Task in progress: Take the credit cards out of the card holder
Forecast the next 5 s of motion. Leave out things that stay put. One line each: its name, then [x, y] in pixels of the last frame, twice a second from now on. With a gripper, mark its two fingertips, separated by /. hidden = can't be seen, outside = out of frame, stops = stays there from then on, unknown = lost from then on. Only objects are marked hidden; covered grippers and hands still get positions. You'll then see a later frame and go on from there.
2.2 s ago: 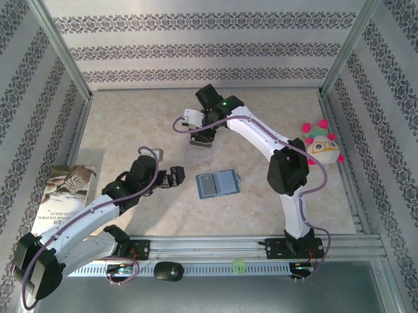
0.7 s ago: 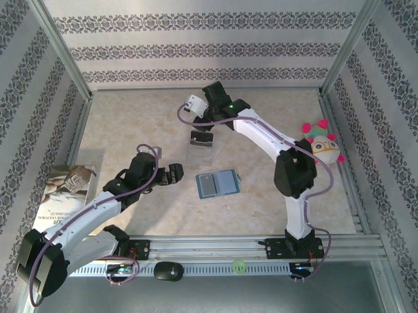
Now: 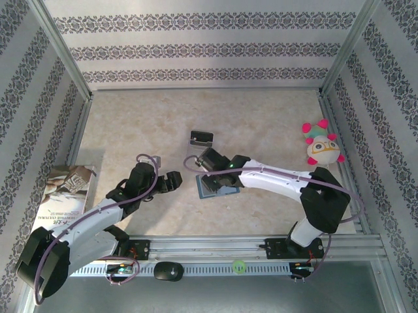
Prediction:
black credit card: hidden hidden hidden hidden hidden [205, 186] [212, 186] [216, 185] stops
robot's left gripper: [164, 179]/[180, 176] [166, 182]/[181, 179] [167, 182]/[182, 179] [173, 184]/[186, 183] [186, 186]/[197, 185] [198, 185]/[204, 186] [207, 186]/[208, 186] [210, 186]/[210, 186] stops
robot's right gripper: [208, 182]/[215, 177] [205, 194]/[211, 188] [203, 192]/[206, 189] [202, 188]/[203, 188] [207, 183]/[208, 183] [211, 187]/[211, 187] [214, 186]/[214, 186] [231, 183]/[237, 184] [224, 176]/[230, 175] [234, 189]/[238, 189] [218, 177]/[223, 177]

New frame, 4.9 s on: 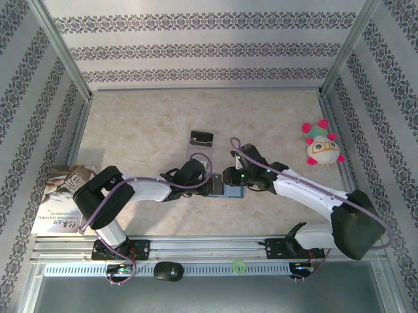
robot's left gripper: [211, 187]/[212, 187] [211, 187]/[212, 187] [211, 187]/[211, 187] [210, 188]/[211, 188] [206, 189]/[210, 189] [195, 187]/[204, 189] [193, 188]/[204, 190] [193, 188]/[205, 190] [193, 188]/[205, 190] [193, 188]/[205, 190] [198, 180]/[210, 182]
robot's right gripper: [225, 178]/[230, 178] [219, 182]/[223, 183] [222, 182]/[228, 182] [222, 183]/[228, 181] [226, 179]/[234, 177] [216, 184]/[225, 180] [216, 187]/[225, 183] [221, 184]/[230, 180] [217, 186]/[225, 182] [222, 184]/[231, 181] [222, 176]/[227, 175]

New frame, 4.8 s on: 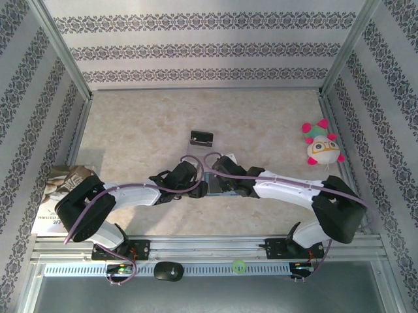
robot's left gripper: [193, 185]/[205, 188] [201, 179]/[210, 181] [201, 182]/[208, 183] stops
robot's right gripper: [223, 179]/[230, 177] [222, 180]/[224, 179] [222, 181]/[225, 181] [219, 182]/[222, 182] [221, 182]/[223, 183] [218, 183]/[221, 183] [220, 182]/[220, 182] [227, 183]/[227, 183] [223, 183]/[228, 183] [221, 183]/[225, 183] [220, 183]/[223, 184]

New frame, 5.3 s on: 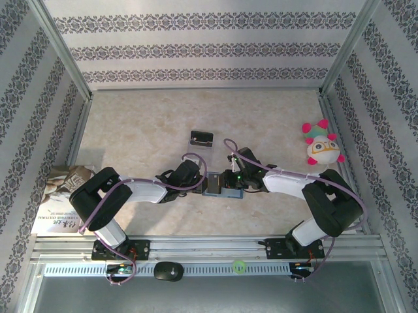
robot's left gripper: [201, 183]/[206, 183] [201, 183]/[206, 183] [202, 183]/[208, 184] [207, 186]/[211, 186] stops

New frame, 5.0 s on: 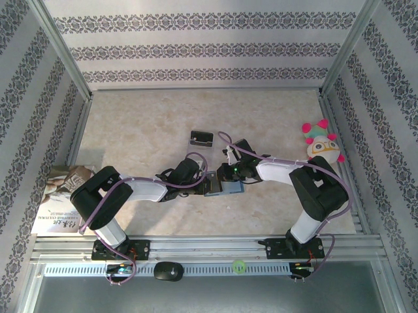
blue card holder: [223, 182] [223, 181] [221, 181] [217, 181] [214, 181] [214, 181] [214, 181] [220, 179] stops
black credit card: [215, 183] [215, 183] [213, 182] [209, 182] [206, 182] [205, 183] [206, 183] [213, 180] stops
robot's left gripper: [208, 186]/[210, 186] [208, 186]/[210, 186] [207, 186]/[210, 186] [201, 185]/[207, 186] [186, 183]/[195, 183] [184, 184]/[194, 184] [184, 185]/[194, 184] [185, 186]/[194, 186] [199, 178]/[204, 178] [211, 179]/[211, 179] [209, 181]/[210, 181]
robot's right gripper: [218, 177]/[220, 177] [222, 176]/[222, 176] [218, 181]/[225, 179] [219, 181]/[228, 178] [211, 179]/[220, 176] [212, 183]/[220, 179] [213, 183]/[221, 179] [223, 180]/[232, 176] [223, 173]/[229, 172] [222, 178]/[228, 177] [218, 180]/[224, 179]

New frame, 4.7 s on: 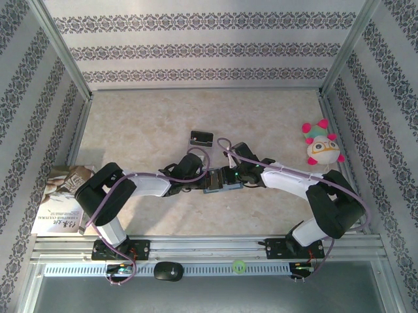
blue card holder: [222, 179] [222, 178] [221, 178] [220, 178] [218, 178] [214, 177] [209, 178] [206, 181] stops
black credit card: [216, 179] [215, 179] [215, 179] [215, 179] [224, 175] [225, 176] [218, 179] [211, 183] [209, 184] [209, 183] [211, 175]
robot's left gripper: [210, 181]/[210, 181] [210, 181]/[210, 181] [209, 180]/[209, 180] [208, 180]/[209, 180] [206, 180]/[207, 180] [199, 179]/[205, 178] [181, 176]/[188, 175] [178, 181]/[184, 180] [189, 186]/[191, 186] [198, 184]/[198, 184] [193, 183]/[198, 183]
robot's right gripper: [220, 177]/[226, 176] [217, 178]/[223, 177] [216, 178]/[221, 178] [219, 176]/[219, 176] [229, 173]/[230, 173] [229, 173]/[230, 173] [217, 176]/[218, 176] [215, 179]/[216, 178] [212, 180]/[213, 179] [209, 180]/[212, 180] [212, 177]/[212, 176]

